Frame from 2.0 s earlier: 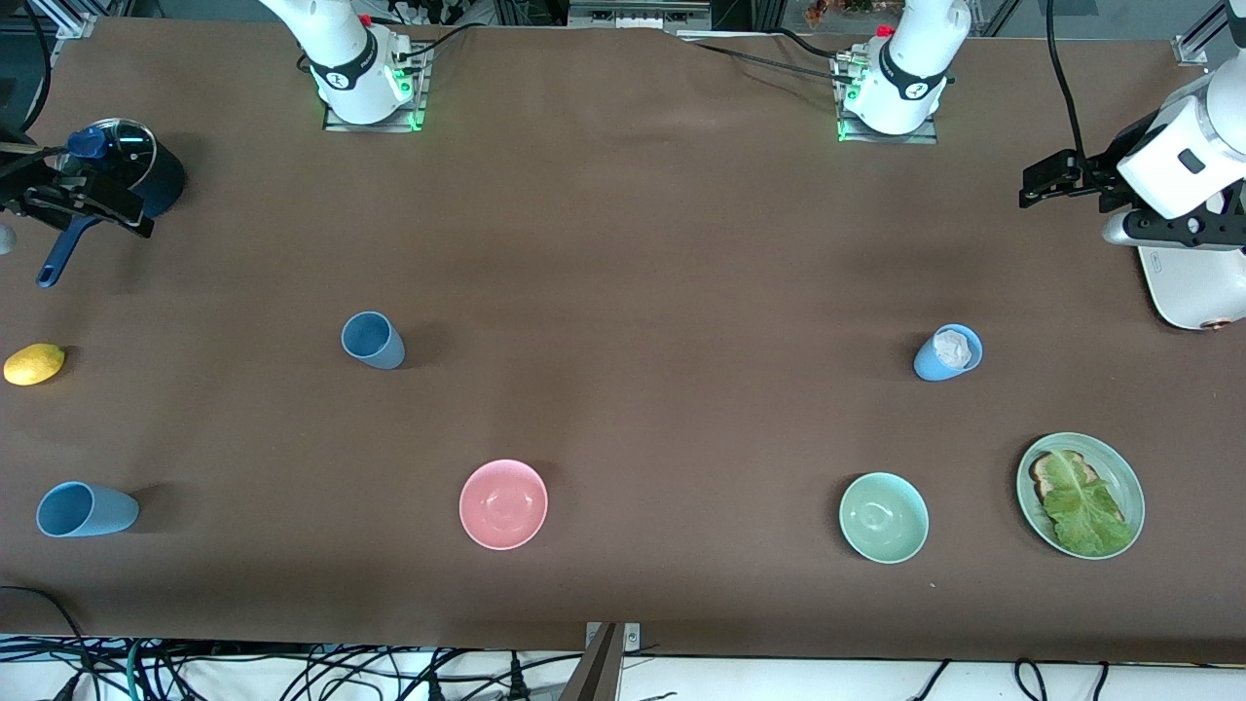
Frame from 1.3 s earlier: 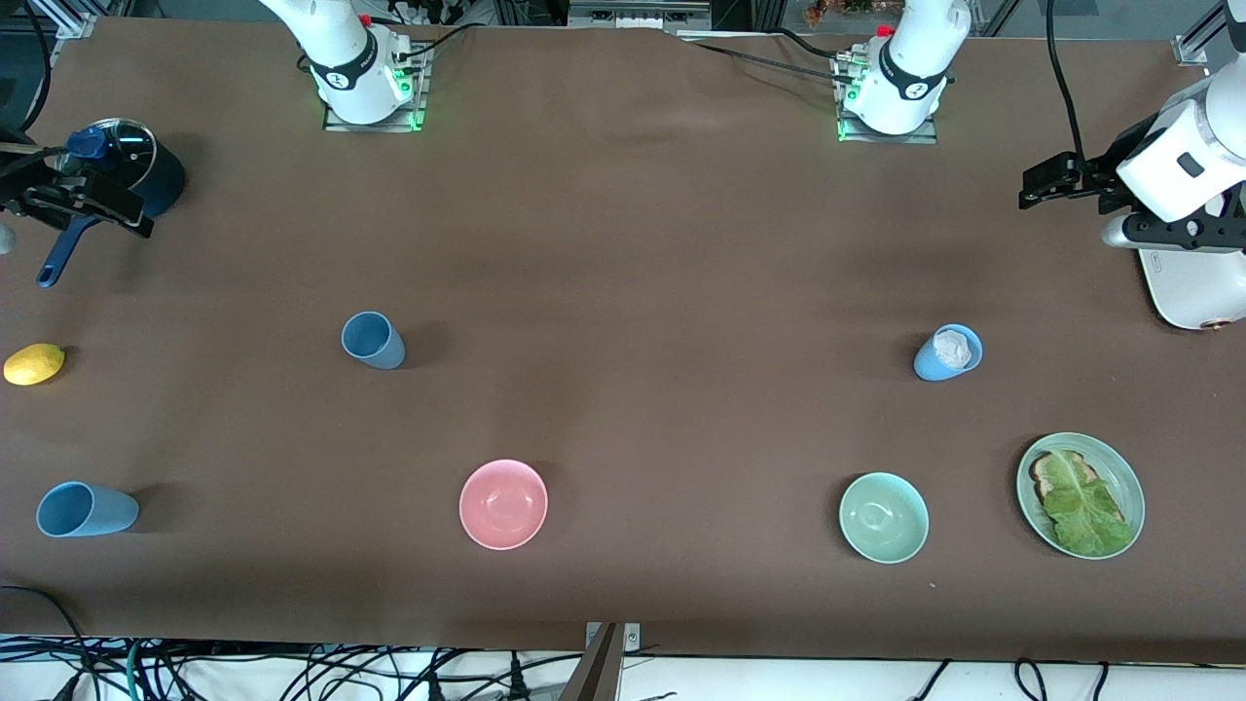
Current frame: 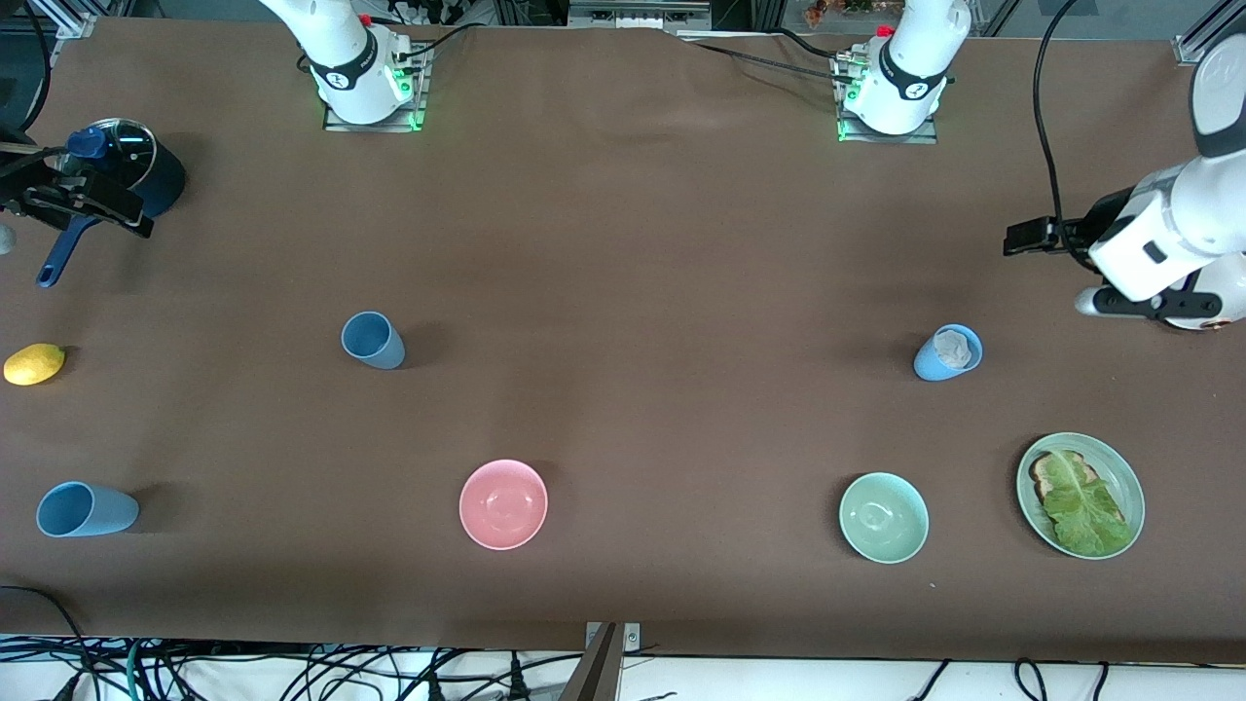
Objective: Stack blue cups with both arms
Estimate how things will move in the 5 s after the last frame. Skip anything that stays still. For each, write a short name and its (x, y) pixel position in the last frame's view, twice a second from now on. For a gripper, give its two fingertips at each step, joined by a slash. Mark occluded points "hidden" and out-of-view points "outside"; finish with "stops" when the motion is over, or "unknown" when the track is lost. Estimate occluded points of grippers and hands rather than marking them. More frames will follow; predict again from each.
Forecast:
light blue cup with whitish inside: (948, 352) (948, 352) (948, 352) (948, 352) (948, 352) (948, 352) (948, 352) (951, 353) (954, 354) (980, 335) (1005, 315)
robot's left gripper: (1006, 249)/(1075, 253) (992, 308)/(1056, 309) (987, 340)/(1049, 341) (975, 351)/(1035, 353) (967, 344)/(1022, 348) (964, 344)/(1018, 348) (958, 347)/(1011, 351) (963, 352)/(995, 355) (979, 356)/(982, 356) (988, 346)/(991, 346) (1041, 315)/(1045, 315)
robot's right gripper: (71, 224)/(146, 231) (70, 224)/(146, 231) (70, 224)/(146, 231) (70, 224)/(146, 231) (70, 224)/(145, 231) (70, 223)/(145, 230) (70, 223)/(145, 230) (73, 219)/(148, 226) (74, 218)/(149, 225) (75, 218)/(150, 225) (151, 246)/(219, 250)

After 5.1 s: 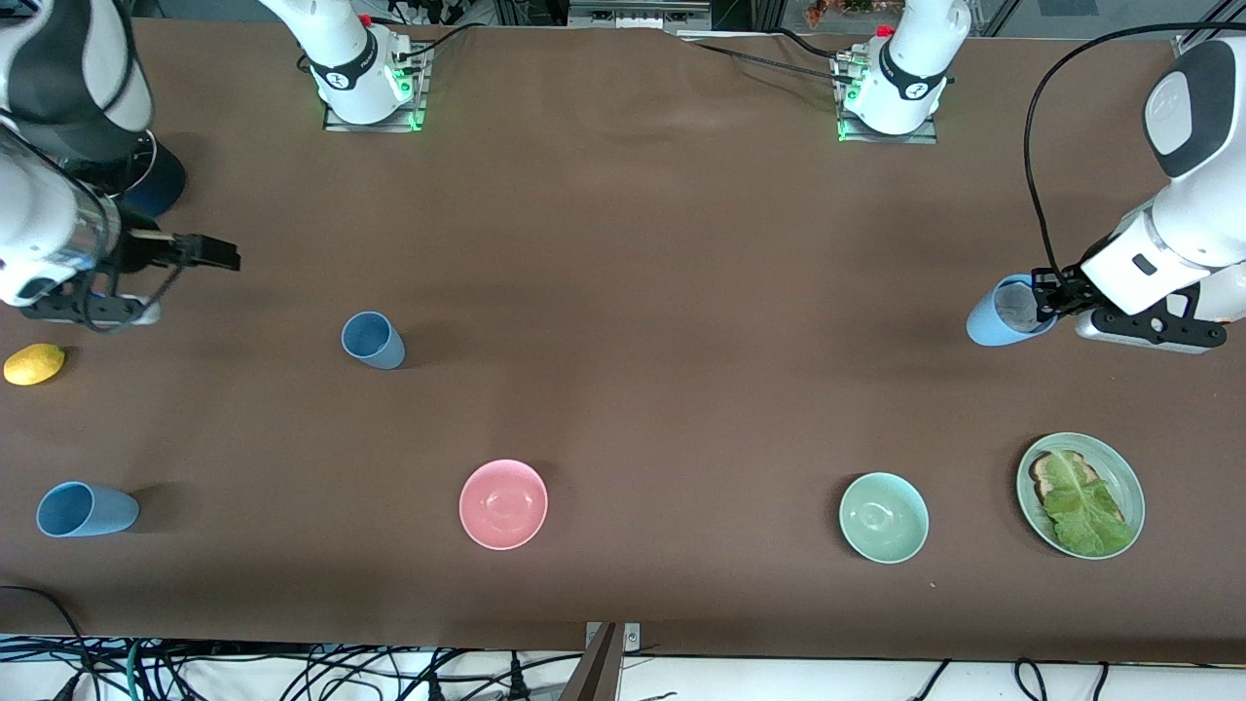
light blue cup with whitish inside: (1010, 312) (897, 304) (755, 300) (646, 327) (594, 356) (591, 367) stops
blue cup: (372, 341) (372, 341) (372, 341) (372, 341) (371, 342) (362, 341) (341, 327) (322, 304) (304, 280) (293, 258) (401, 282)
robot's left gripper: (1041, 315)/(1045, 315) (934, 307)/(937, 307) (783, 291)/(787, 290) (651, 312)/(654, 311) (612, 342)/(615, 340) (610, 356)/(613, 355) (605, 362)/(621, 354) (578, 367)/(627, 344) (593, 352)/(645, 328) (665, 370)/(727, 355) (796, 403)/(864, 400)
robot's right gripper: (167, 260)/(233, 263) (245, 306)/(303, 305) (286, 333)/(340, 331) (311, 341)/(362, 339) (334, 345)/(355, 345) (341, 349)/(344, 349) (314, 332)/(317, 332) (281, 299)/(284, 298) (252, 265)/(256, 265) (259, 262)/(262, 262) (354, 275)/(357, 275)

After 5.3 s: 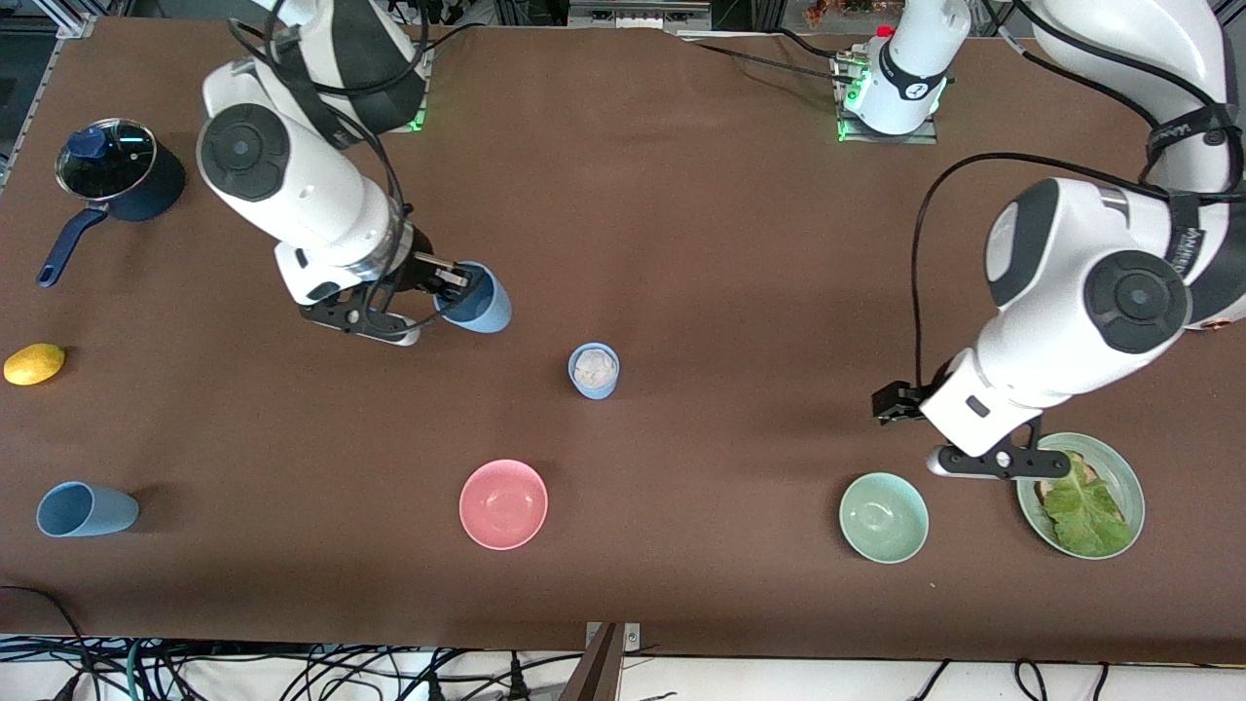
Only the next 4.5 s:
blue cup: (473, 298) (559, 325) (586, 356) stops
robot's left gripper: (881, 416)/(952, 420) (1022, 413)/(1096, 423) (1065, 391)/(1140, 394) (1050, 317)/(1126, 322) (1075, 251)/(1158, 257) (1031, 215)/(1106, 223) (1021, 203)/(1093, 211) (1017, 204)/(1089, 212) (1013, 205)/(1085, 214) (1011, 213)/(1082, 221)
robot's right gripper: (446, 295)/(449, 296) (539, 321)/(542, 322) (562, 348)/(564, 349) (561, 351)/(564, 352) (530, 346)/(568, 361) (410, 306)/(475, 318) (239, 291)/(310, 290) (158, 247)/(228, 246) (101, 220)/(175, 223) (99, 232)/(173, 235)

